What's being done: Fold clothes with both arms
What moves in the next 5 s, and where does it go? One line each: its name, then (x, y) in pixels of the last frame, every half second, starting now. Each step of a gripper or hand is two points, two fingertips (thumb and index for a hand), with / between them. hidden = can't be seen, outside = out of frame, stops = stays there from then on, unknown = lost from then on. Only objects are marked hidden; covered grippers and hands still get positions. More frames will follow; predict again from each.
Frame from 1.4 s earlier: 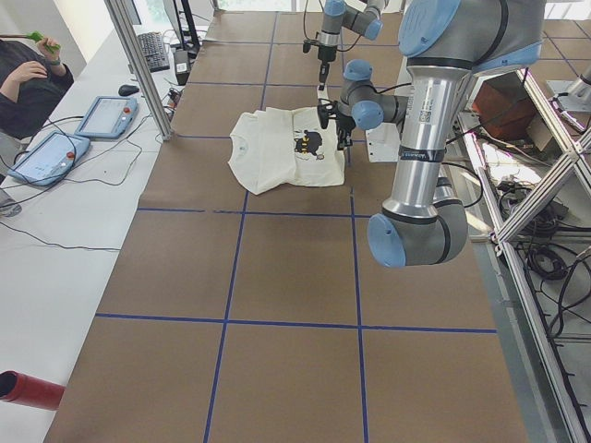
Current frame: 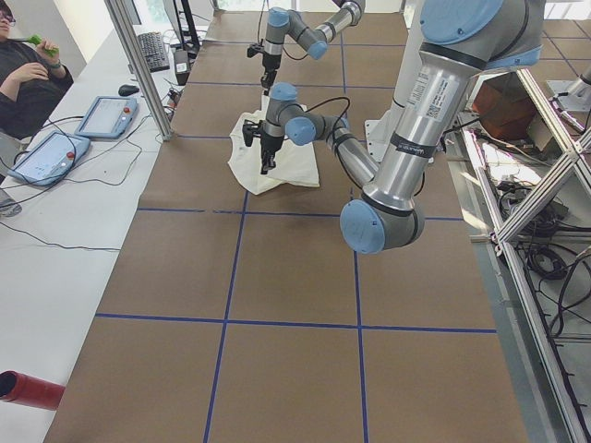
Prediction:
robot's left gripper: (262, 175)/(262, 175) (253, 184)/(253, 183) (253, 183)/(253, 182) (253, 184)/(253, 183) (250, 184)/(250, 183) (245, 186)/(245, 185) (245, 182)/(245, 181) (246, 182)/(246, 179) (249, 178)/(247, 162) (254, 168)/(251, 151) (255, 165)/(252, 148)
robot's right gripper: (266, 97)/(266, 96) (256, 105)/(257, 104) (255, 106)/(256, 106) (249, 105)/(249, 105) (244, 100)/(244, 100) (244, 101)/(244, 101) (246, 104)/(246, 104) (247, 106)/(248, 105) (250, 105)/(256, 100) (283, 105)/(288, 98) (298, 108)/(301, 101)

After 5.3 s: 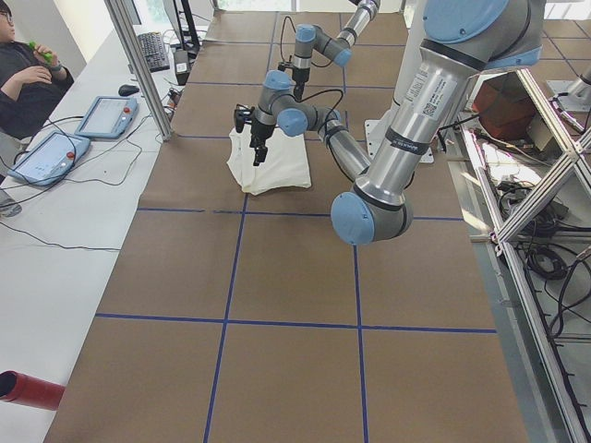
cream printed T-shirt: (270, 151) (270, 151) (270, 151) (270, 151) (286, 136) (304, 119) (313, 113) stops
human hand on the right: (34, 50)/(39, 45) (32, 47)/(36, 42) (30, 45)/(33, 39) (28, 43)/(31, 36) (28, 34)/(32, 27) (28, 24)/(34, 18) (25, 23)/(30, 14) stops
robot's left gripper: (255, 166)/(252, 149) (255, 165)/(252, 148) (255, 165)/(252, 148) (255, 165)/(252, 148) (256, 165)/(253, 148) (261, 163)/(257, 146) (267, 160)/(263, 143) (291, 155)/(287, 138) (332, 151)/(324, 136) (333, 155)/(326, 141) (332, 154)/(325, 141)
robot's right gripper: (295, 110)/(298, 104) (290, 111)/(293, 106) (291, 112)/(293, 106) (293, 110)/(294, 109) (302, 96)/(302, 96) (334, 81)/(334, 80) (355, 78)/(355, 78) (349, 80)/(350, 74) (328, 74)/(330, 69) (322, 73)/(325, 69) (320, 73)/(323, 69)

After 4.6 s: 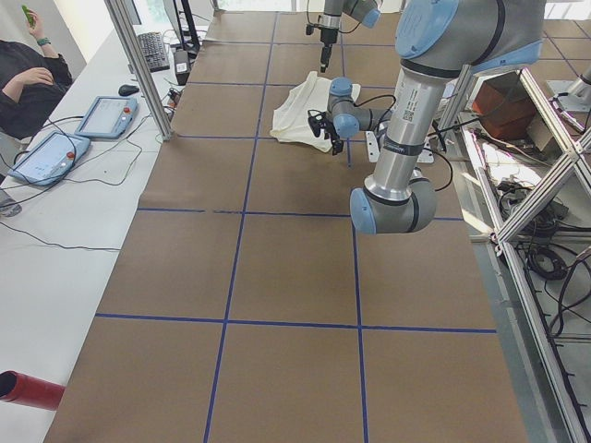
cream printed T-shirt: (311, 113) (311, 113) (311, 113) (310, 114) (305, 119) (299, 124) (289, 130) (280, 136) (275, 140) stops
human hand on the left: (45, 70)/(54, 79) (45, 70)/(54, 79) (45, 70)/(54, 79) (43, 67)/(51, 76) (30, 54)/(38, 62) (20, 44)/(29, 52) outside outside outside outside outside
robot's left gripper: (333, 155)/(326, 141) (331, 154)/(325, 142) (327, 155)/(322, 144) (325, 151)/(323, 147) (313, 149)/(313, 149) (272, 160)/(272, 160) (232, 159)/(232, 159) (219, 151)/(219, 151) (215, 156)/(215, 146) (226, 159)/(227, 142) (251, 151)/(252, 132)
robot's right gripper: (321, 73)/(324, 69) (320, 73)/(323, 68) (319, 73)/(322, 68) (319, 73)/(322, 68) (319, 73)/(322, 68) (319, 73)/(322, 68) (318, 73)/(321, 68) (318, 74)/(321, 69) (316, 77)/(319, 72) (310, 92)/(313, 84) (312, 113)/(312, 101)

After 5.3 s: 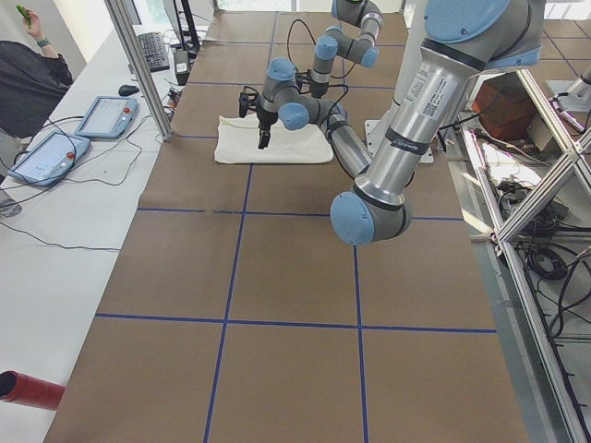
robot's left gripper: (262, 148)/(263, 130) (268, 149)/(269, 130) (270, 150)/(271, 132) (271, 151)/(271, 132) (273, 151)/(273, 133) (278, 150)/(278, 131) (280, 149)/(280, 130) (280, 148)/(280, 130) (300, 155)/(295, 137) (327, 159)/(318, 144) (332, 162)/(324, 150)
robot's right gripper: (316, 122)/(314, 108) (322, 125)/(319, 110) (324, 127)/(320, 111) (323, 126)/(319, 111) (321, 123)/(316, 108) (318, 117)/(313, 102) (314, 109)/(310, 94) (301, 103)/(298, 89) stops

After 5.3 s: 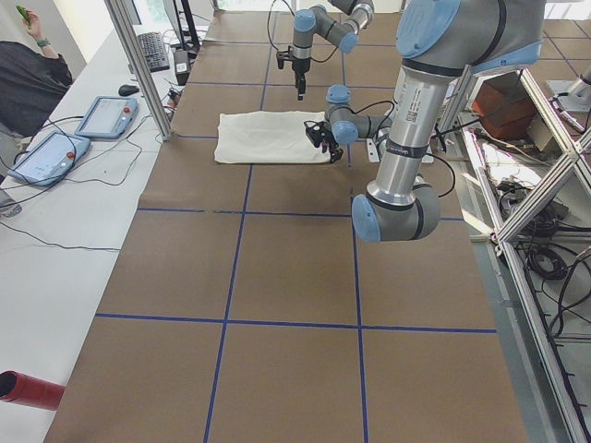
robot's right gripper: (300, 101)/(298, 89) (300, 100)/(297, 89) (299, 99)/(297, 88) (299, 99)/(297, 88) (305, 104)/(306, 93) (316, 118)/(323, 108) (320, 123)/(328, 113) (322, 125)/(329, 115) (323, 126)/(330, 115) (325, 126)/(329, 120) (323, 123)/(324, 122)

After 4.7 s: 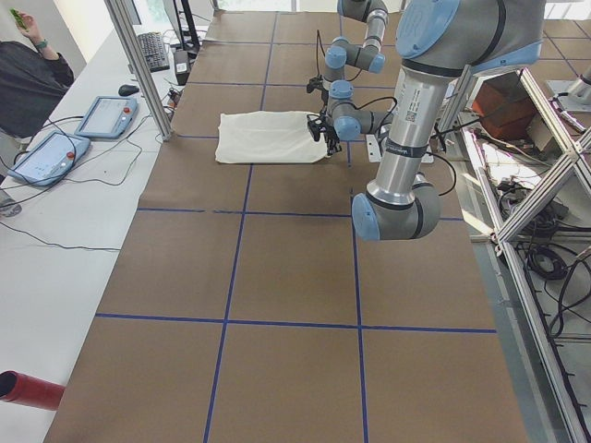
cream printed T-shirt: (272, 138) (272, 137) (277, 137) (288, 137) (296, 137) (291, 138) (282, 138) (278, 139) (275, 140) (271, 141) (265, 145)
robot's left gripper: (329, 155)/(329, 154) (329, 154)/(329, 154) (332, 149)/(332, 148) (347, 141)/(347, 140) (354, 133)/(354, 132) (328, 128)/(327, 127) (294, 131)/(294, 130) (274, 136)/(274, 135) (265, 139)/(265, 138) (255, 142)/(255, 141) (241, 147)/(241, 146)
robot's right gripper: (325, 125)/(328, 121) (322, 122)/(322, 122) (324, 121)/(325, 120) (342, 115)/(342, 114) (345, 112)/(345, 112) (322, 106)/(322, 105) (299, 107)/(299, 107) (280, 111)/(280, 110) (268, 117)/(269, 116) (264, 118)/(267, 116) (253, 112)/(263, 103)

